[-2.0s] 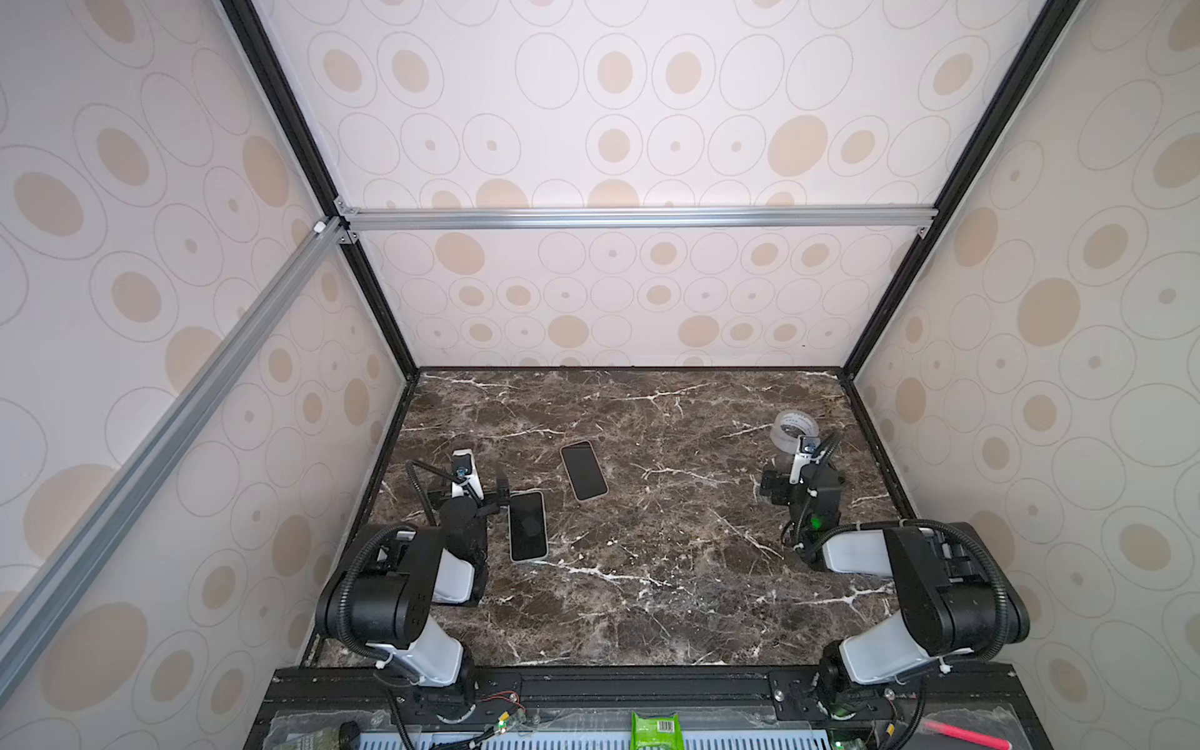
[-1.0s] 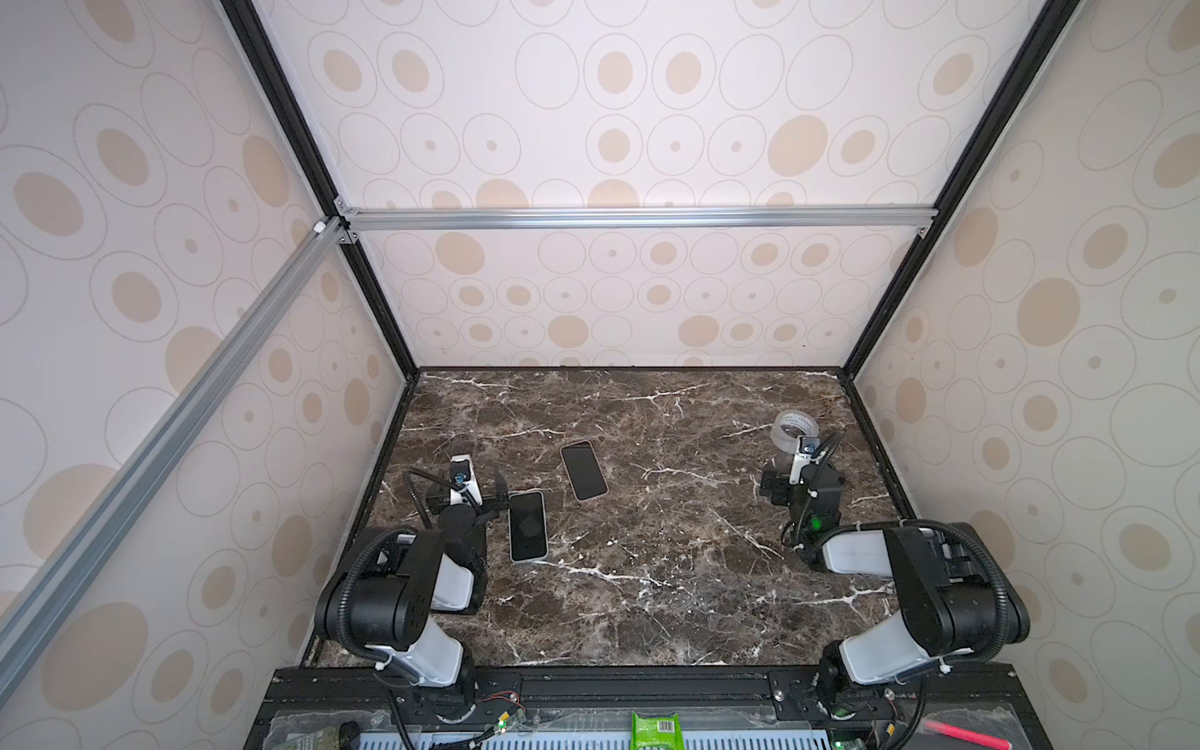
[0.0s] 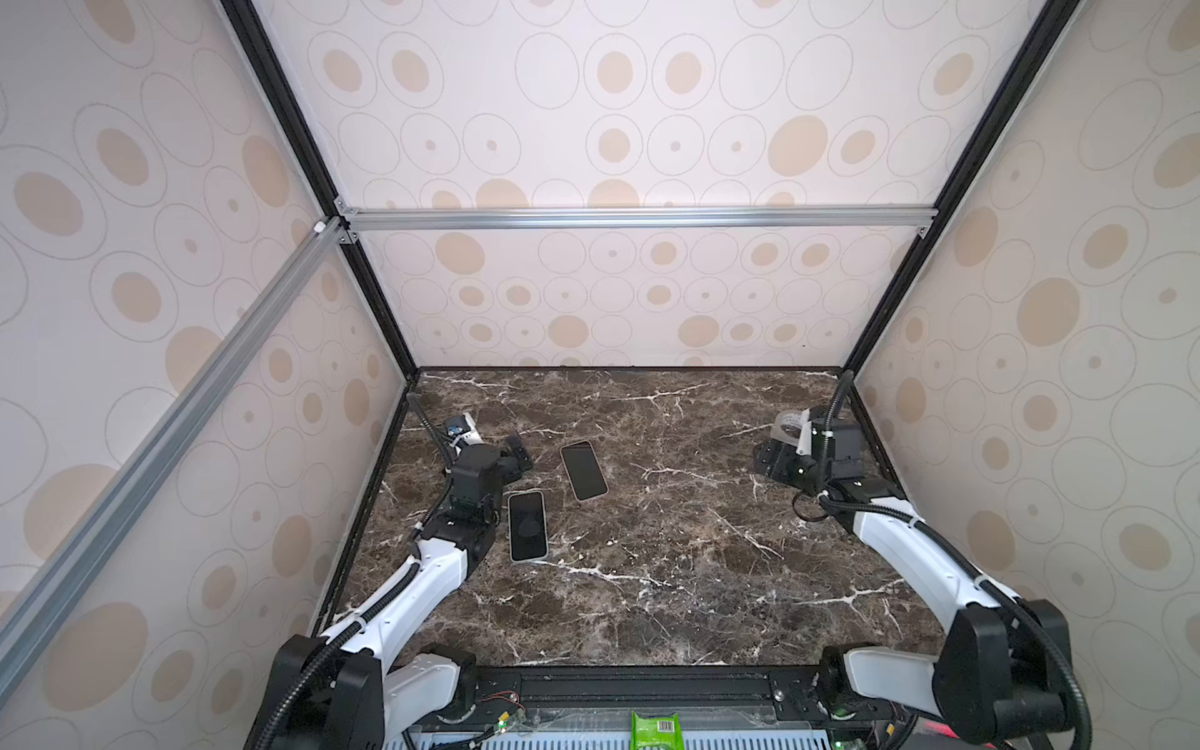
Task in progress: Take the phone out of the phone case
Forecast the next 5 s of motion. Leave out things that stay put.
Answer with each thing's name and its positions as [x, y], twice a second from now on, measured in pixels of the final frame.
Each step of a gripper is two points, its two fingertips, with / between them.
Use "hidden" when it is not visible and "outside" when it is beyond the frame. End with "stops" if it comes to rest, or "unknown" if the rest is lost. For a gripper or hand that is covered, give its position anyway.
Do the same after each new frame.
phone in pink case: [585, 471] [585, 471] [585, 471] [585, 471] [585, 471] [585, 471] [583, 471] [594, 483] [613, 508] [619, 538] [619, 538]
robot's left gripper: [469, 453]/[515, 433] [499, 464]/[543, 448] [485, 466]/[528, 447] [487, 467]/[529, 447] [485, 468]/[527, 448] [485, 468]/[527, 449] [486, 470]/[528, 451] [489, 470]/[530, 451] [513, 461]/[550, 445] [558, 437]/[591, 427] [517, 458]/[557, 443]
robot's right gripper: [763, 449]/[803, 462] [635, 472]/[676, 467] [574, 481]/[614, 470] [565, 480]/[605, 467] [564, 482]/[603, 468] [566, 488]/[605, 473] [568, 488]/[604, 478] [577, 492]/[608, 484] [606, 518]/[638, 511] [623, 492]/[646, 488] [607, 530]/[651, 518]

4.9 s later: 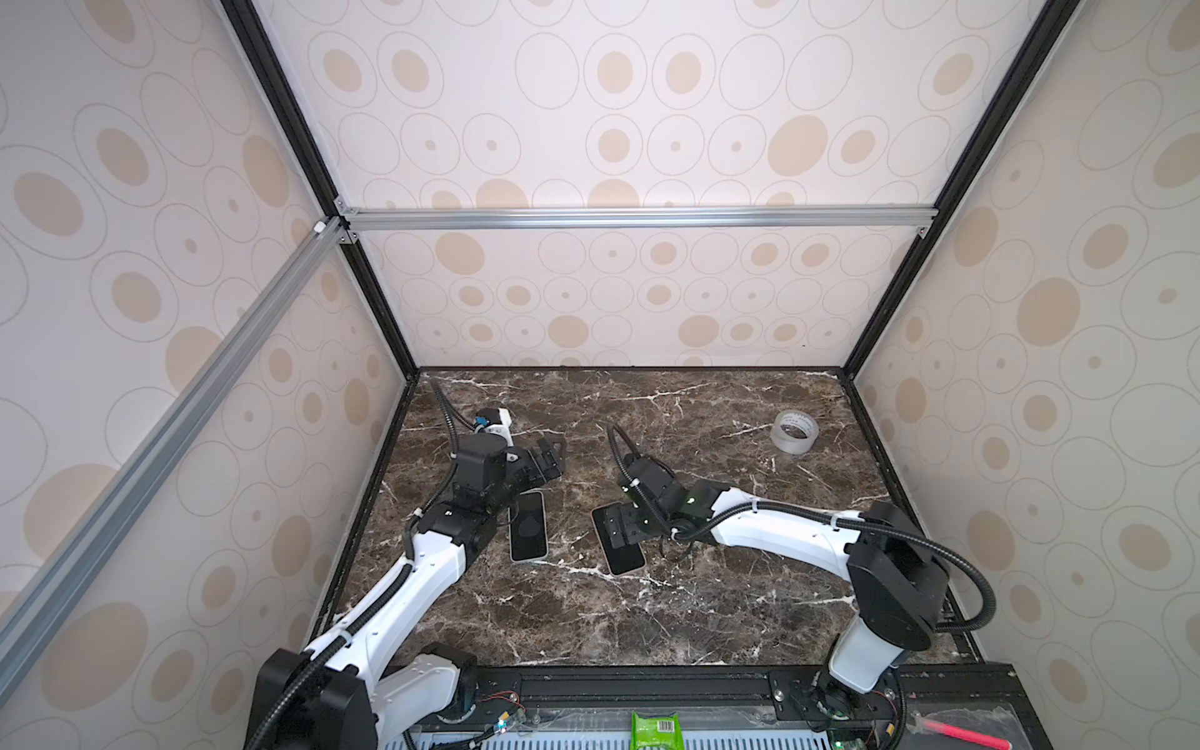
phone in pink case: [619, 538] [619, 538] [620, 539] [621, 540] [622, 537] [620, 534] [619, 532] [619, 532] [620, 528] [618, 504] [621, 459]
robot's left gripper: [523, 457]/[563, 442] [503, 482]/[539, 461] [505, 481]/[539, 460] [505, 485]/[539, 464] [520, 485]/[552, 465] [556, 503]/[587, 485] [585, 516]/[606, 502] [602, 518]/[615, 509] [606, 515]/[612, 510] [607, 503]/[610, 501] [598, 437]/[601, 436]
robot's right gripper: [610, 523]/[653, 511] [602, 546]/[645, 536] [602, 557]/[641, 546] [606, 561]/[640, 551] [607, 560]/[640, 551] [607, 548]/[638, 548] [606, 546]/[635, 547] [606, 546]/[636, 546] [608, 544]/[637, 545] [604, 528]/[641, 526] [648, 459]/[676, 456]

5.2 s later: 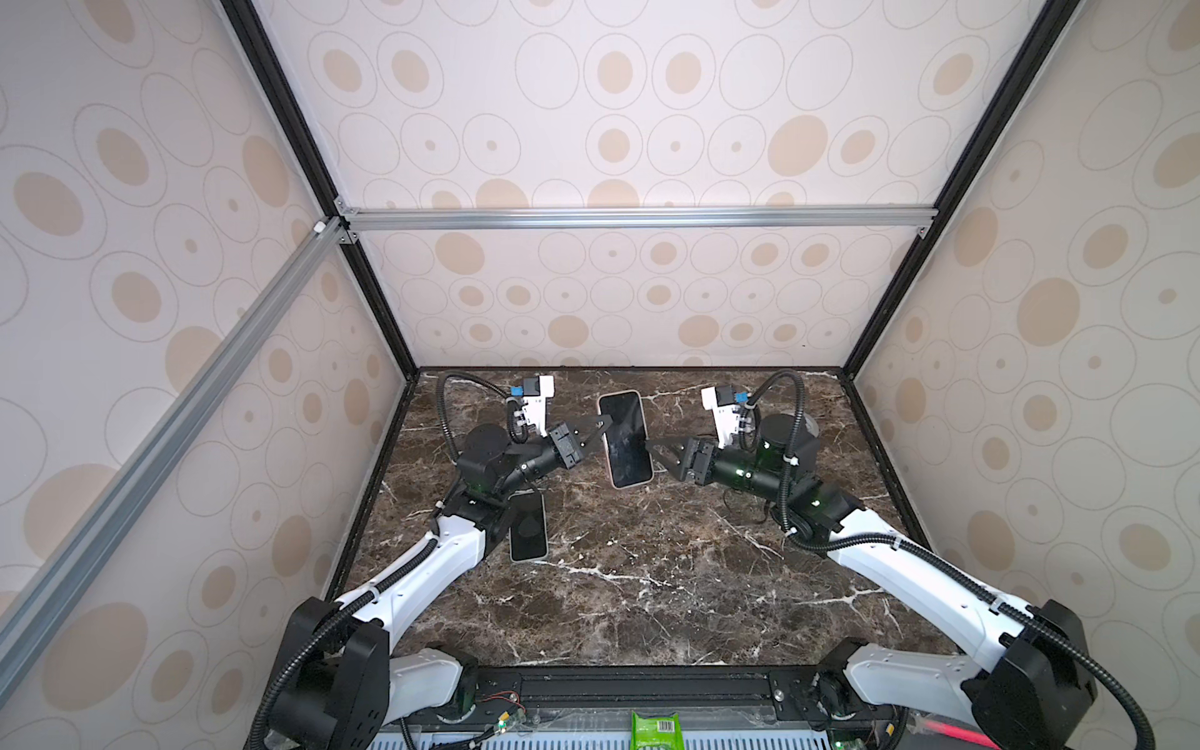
phone in pink case: [624, 439] [634, 422] [640, 425] [645, 421] [650, 416] [655, 411] [657, 411] [661, 408] [669, 395] [674, 389] [678, 387]
robot's left gripper: [607, 420]/[609, 420] [619, 396]/[620, 397] [624, 402]/[624, 404] [643, 412]/[642, 422] [647, 421]/[647, 425] [649, 423]/[650, 426] [650, 423]/[650, 426] [655, 421]/[656, 425] [666, 412]/[667, 415] [674, 402]/[674, 405] [681, 406]/[682, 407]
robot's right gripper: [651, 442]/[669, 440] [648, 402]/[649, 400] [649, 403]/[649, 403] [656, 385]/[656, 385] [663, 384]/[663, 384] [673, 377]/[671, 373] [678, 357]/[676, 355] [681, 352]/[680, 352] [687, 340]/[686, 341] [693, 329]/[692, 331] [655, 360]/[655, 360]

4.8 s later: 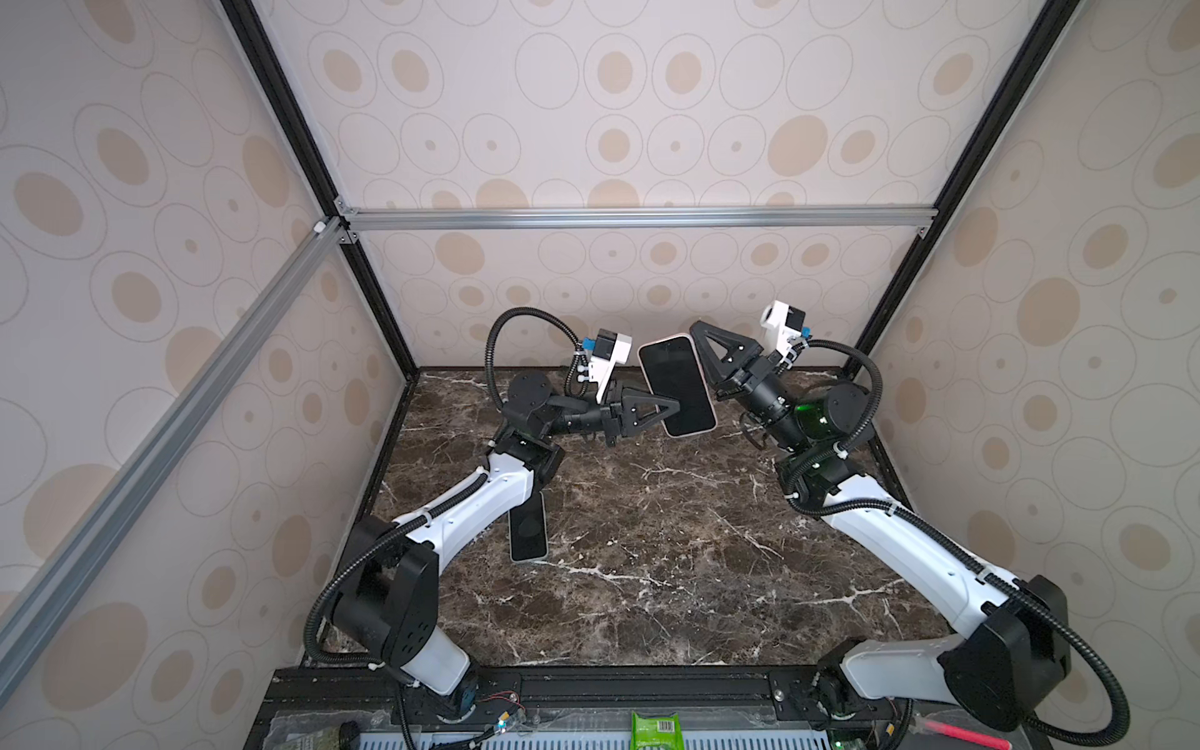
robot's left gripper: [679, 402]/[679, 406] [676, 403]/[678, 405] [658, 379]/[659, 382] [660, 400]/[659, 404] [666, 405]/[665, 410] [667, 407]/[666, 412] [669, 401]/[668, 405] [673, 393]/[671, 398] stops
robot's right gripper: [694, 326]/[692, 328] [671, 374]/[671, 374] [707, 392]/[715, 391] [703, 350]/[703, 341] [687, 332]/[683, 329] [682, 332]/[679, 331] [688, 328]/[686, 328] stops

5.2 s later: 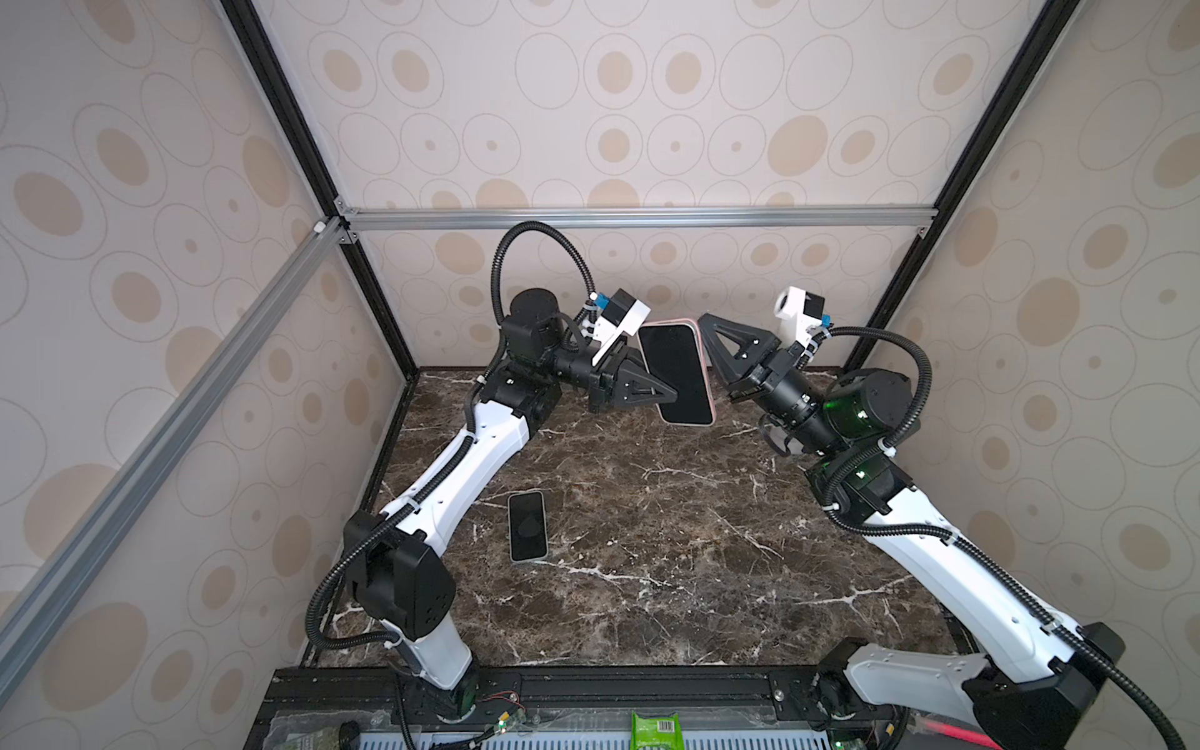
phone in pink case: [677, 371] [664, 341] [664, 340] [664, 352] [658, 369] [669, 365] [669, 362] [664, 332] [664, 298] [666, 296] [679, 278]
robot's left gripper: [675, 388]/[673, 393] [668, 362]/[667, 367] [671, 364]/[669, 369] [674, 374]/[672, 379] [674, 355]/[671, 374] [672, 350]/[668, 369] [673, 361]/[671, 366] [665, 332]/[664, 338] [660, 296]/[659, 299] [663, 295]/[663, 298] [677, 276]/[676, 279]
robot's right gripper: [694, 322]/[692, 324] [701, 351]/[701, 351] [691, 393]/[702, 380] [693, 379]/[694, 375] [686, 393]/[687, 390] [698, 391]/[699, 388] [700, 389]/[700, 385] [717, 369]/[717, 356] [743, 305]/[733, 297] [733, 298]/[732, 298] [749, 286]/[746, 285]

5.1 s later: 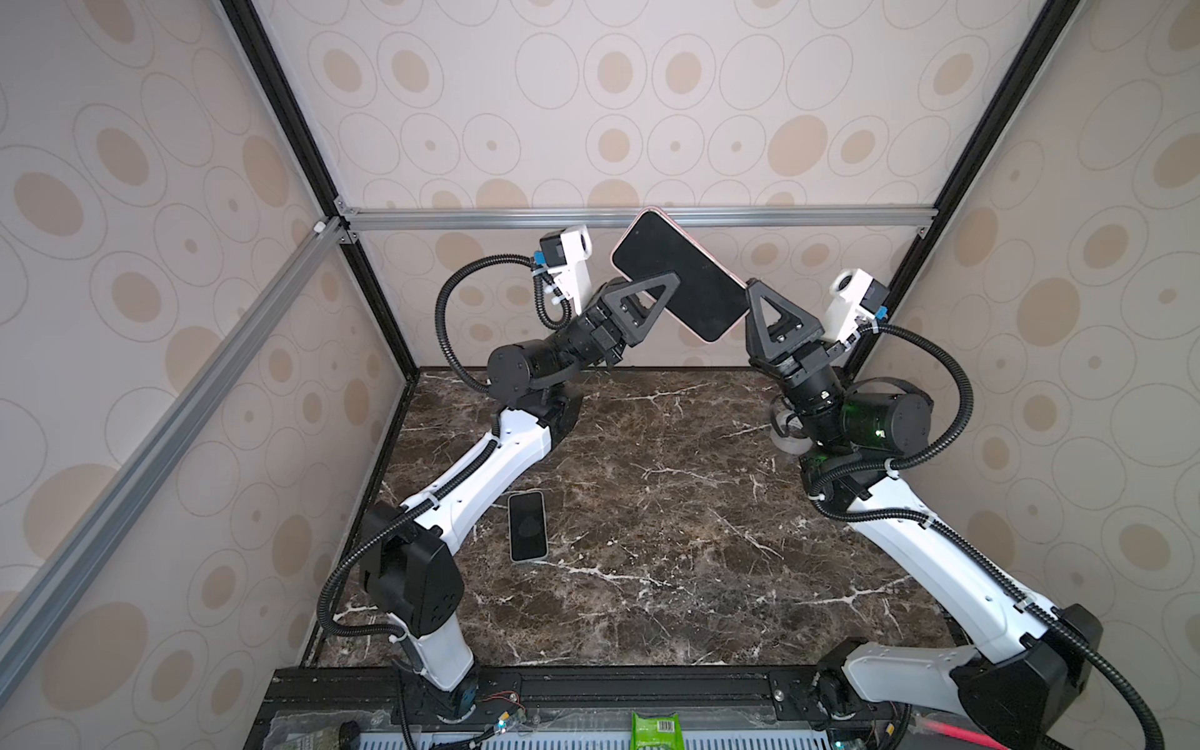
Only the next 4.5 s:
phone in pink case: [681, 276] [682, 265] [675, 261] [671, 258] [667, 255] [662, 253] [656, 251] [651, 251] stops
robot's left gripper: [677, 275]/[676, 278] [681, 266]/[679, 270] [676, 262]/[674, 266] [675, 256]/[673, 262] [673, 254]/[670, 261] [670, 251]/[667, 259] [667, 252]/[663, 260] [663, 253]/[659, 262] stops
robot's right gripper: [749, 285]/[746, 285] [749, 281]/[746, 281] [740, 284]/[737, 284] [736, 288]/[733, 288] [729, 292]/[726, 291] [724, 292]/[720, 291] [719, 291]/[715, 290] stops

